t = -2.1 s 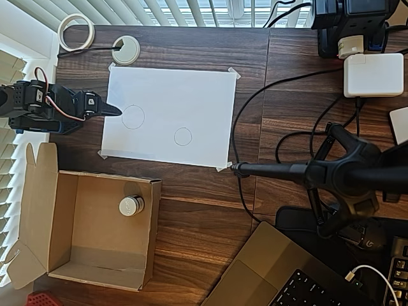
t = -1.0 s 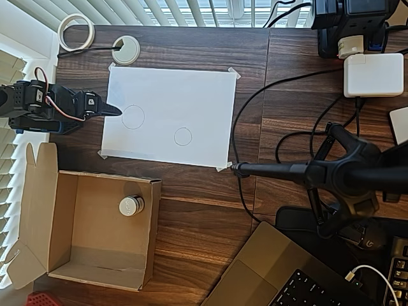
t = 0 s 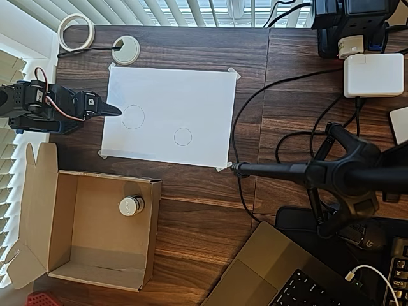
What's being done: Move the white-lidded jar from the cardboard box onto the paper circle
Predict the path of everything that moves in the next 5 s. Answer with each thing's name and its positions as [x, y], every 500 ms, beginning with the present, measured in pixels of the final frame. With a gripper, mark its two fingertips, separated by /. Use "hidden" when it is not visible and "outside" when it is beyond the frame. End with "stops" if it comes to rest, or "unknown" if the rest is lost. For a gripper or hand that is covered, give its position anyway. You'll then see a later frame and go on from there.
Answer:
black robot gripper: [122, 113]/[120, 115] [122, 113]/[120, 115] [129, 109]/[124, 114] [133, 116]/[124, 125] [126, 151]/[112, 164] [114, 194]/[96, 210] [131, 201]/[111, 222] [142, 196]/[123, 218] [143, 194]/[126, 217] stops

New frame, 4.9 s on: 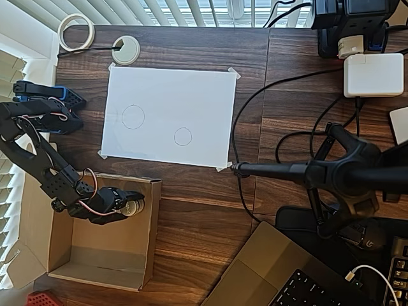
small white-lidded jar: [131, 206] [131, 208] [131, 196] [130, 184] [143, 157] [163, 138] [176, 137] stops
black robot gripper: [144, 196]/[127, 217] [142, 198]/[126, 218] [142, 186]/[126, 207] [142, 175]/[127, 197] [154, 146]/[143, 170] [171, 126]/[165, 151] [183, 126]/[178, 149] [187, 127]/[182, 150] [185, 124]/[179, 147] stops

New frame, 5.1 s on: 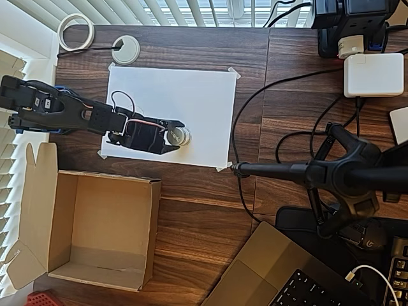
black robot gripper: [185, 126]/[180, 147] [186, 125]/[182, 148] [186, 121]/[180, 147] [178, 113]/[172, 139] [154, 97]/[148, 118] [128, 112]/[126, 115] [122, 113]/[120, 115] stops

